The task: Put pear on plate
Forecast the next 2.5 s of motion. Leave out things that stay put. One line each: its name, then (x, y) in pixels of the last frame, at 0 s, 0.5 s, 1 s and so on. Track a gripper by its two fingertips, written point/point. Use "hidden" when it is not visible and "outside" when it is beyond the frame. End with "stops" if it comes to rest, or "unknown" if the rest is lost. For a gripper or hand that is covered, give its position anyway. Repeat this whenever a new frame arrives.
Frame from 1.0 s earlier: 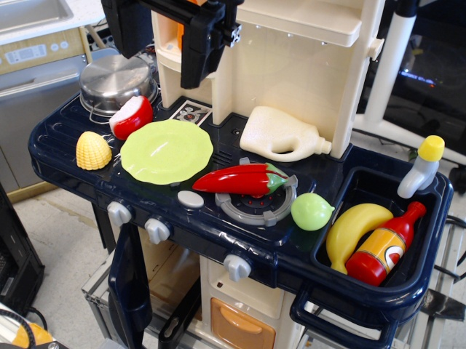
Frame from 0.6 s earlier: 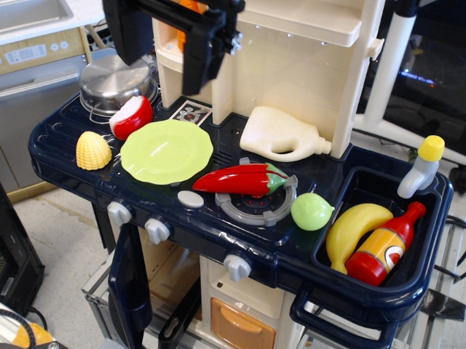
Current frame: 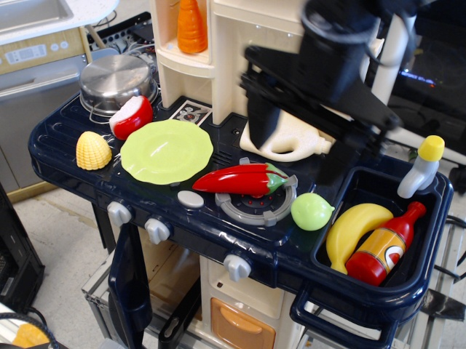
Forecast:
light green toy pear: (312, 212) (312, 212) (313, 212) (311, 206) (299, 173) (229, 134)
black robot gripper: (258, 147)/(325, 182) (292, 170)/(343, 207) (293, 189)/(338, 223) (292, 199)/(332, 228) (275, 170)/(320, 196) (208, 133)/(249, 156)

